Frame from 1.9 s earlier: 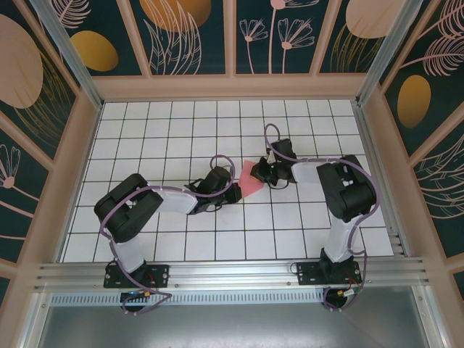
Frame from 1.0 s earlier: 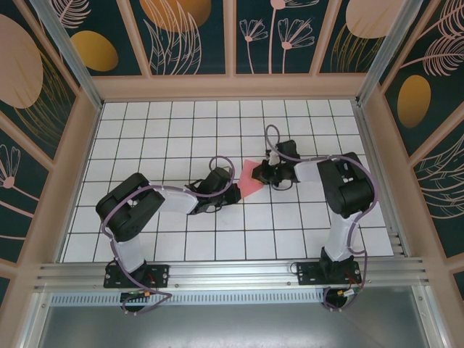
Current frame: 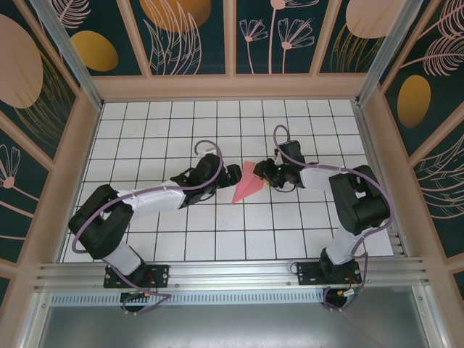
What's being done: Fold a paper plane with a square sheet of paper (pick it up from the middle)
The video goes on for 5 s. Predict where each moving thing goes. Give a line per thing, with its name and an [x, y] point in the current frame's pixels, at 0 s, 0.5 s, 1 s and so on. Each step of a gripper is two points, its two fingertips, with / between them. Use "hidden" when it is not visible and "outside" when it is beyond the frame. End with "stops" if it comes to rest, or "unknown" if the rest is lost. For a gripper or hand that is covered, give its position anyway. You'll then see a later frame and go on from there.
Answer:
pink folded paper: [249, 181] [249, 181] [248, 178] [244, 173] [241, 170] [239, 167] hidden hidden [224, 165] [227, 167] [231, 171]
robot's left gripper: [219, 176]/[237, 171] [207, 179]/[229, 172] [208, 180]/[228, 172] [217, 179]/[232, 171] [230, 174]/[238, 167] [231, 171]/[233, 170] [221, 165]/[223, 164] [202, 160]/[203, 160] [215, 166]/[232, 163] [182, 165]/[205, 156] [176, 169]/[199, 159]
robot's right gripper: [255, 172]/[261, 177] [250, 175]/[255, 179] [247, 176]/[248, 177] [243, 162]/[243, 162] [239, 160]/[239, 160] [241, 159]/[241, 161] [246, 157]/[252, 164] [260, 164]/[272, 172] [263, 171]/[274, 179] [219, 172]/[227, 175] [221, 180]/[229, 181]

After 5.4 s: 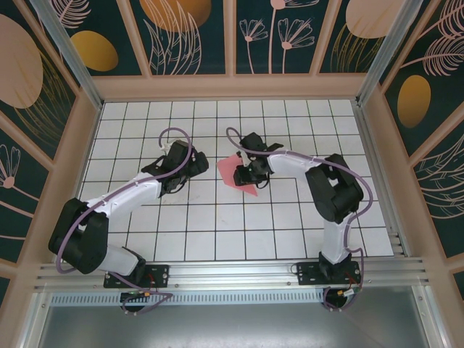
robot's left gripper: [178, 170]/[200, 161] [180, 172]/[203, 162] [184, 175]/[206, 165] [194, 179]/[213, 169] [206, 183]/[220, 172] [215, 190]/[227, 178] [226, 190]/[238, 178] [230, 189]/[241, 178] [229, 190]/[240, 178] [230, 189]/[240, 179] [234, 185]/[241, 179]
robot's right gripper: [238, 183]/[246, 182] [225, 168]/[233, 169] [223, 176]/[230, 176] [237, 171]/[244, 173] [242, 178]/[248, 180] [246, 180]/[251, 183] [250, 179]/[254, 184] stops

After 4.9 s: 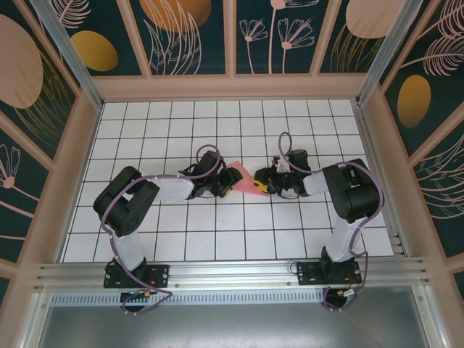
robot's left gripper: [232, 188]/[241, 179] [236, 183]/[236, 183] [233, 181]/[233, 181] [228, 181]/[228, 180] [230, 178]/[230, 178] [229, 178]/[229, 177] [216, 168]/[223, 161] [211, 180]/[219, 173] [221, 182]/[226, 178] [229, 184]/[232, 181] [232, 185]/[234, 182]
robot's right gripper: [252, 179]/[255, 184] [253, 170]/[259, 175] [245, 178]/[255, 173] [239, 193]/[247, 183] [240, 190]/[246, 182] [240, 184]/[242, 181] [239, 186]/[239, 186] [238, 186]/[239, 185] [237, 188]/[237, 188] [240, 188]/[240, 188] [240, 190]/[241, 190]

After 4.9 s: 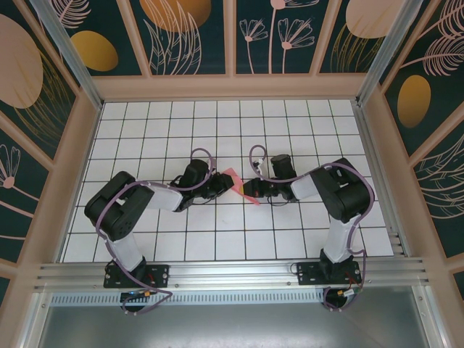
robot's left gripper: [231, 185]/[234, 183] [233, 185]/[236, 183] [234, 185]/[236, 184] [233, 185]/[235, 184] [233, 187]/[235, 185] [234, 187]/[236, 185] [236, 185]/[238, 184] [236, 185]/[238, 184] [237, 184]/[239, 183] [239, 184]/[242, 183] [241, 188]/[243, 187]
robot's right gripper: [240, 190]/[241, 190] [240, 189]/[240, 189] [239, 190]/[239, 190] [239, 190]/[239, 190] [240, 189]/[241, 190] [242, 192]/[242, 192] [242, 192]/[243, 193] [246, 193]/[248, 194] stops

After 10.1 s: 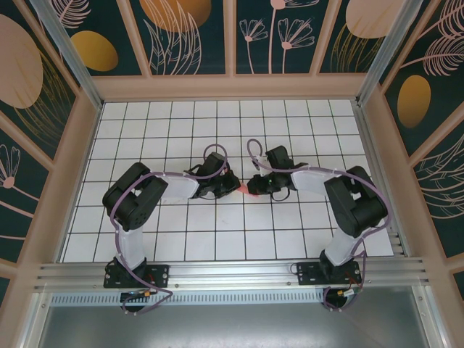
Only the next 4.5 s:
robot's right gripper: [248, 190]/[250, 190] [247, 194]/[251, 193] [248, 194]/[252, 192] [250, 186]/[257, 185] [253, 192]/[253, 192] [248, 198]/[249, 198] [241, 198]/[245, 198] [239, 197]/[243, 197] [240, 197]/[241, 197] [241, 193]/[241, 193]

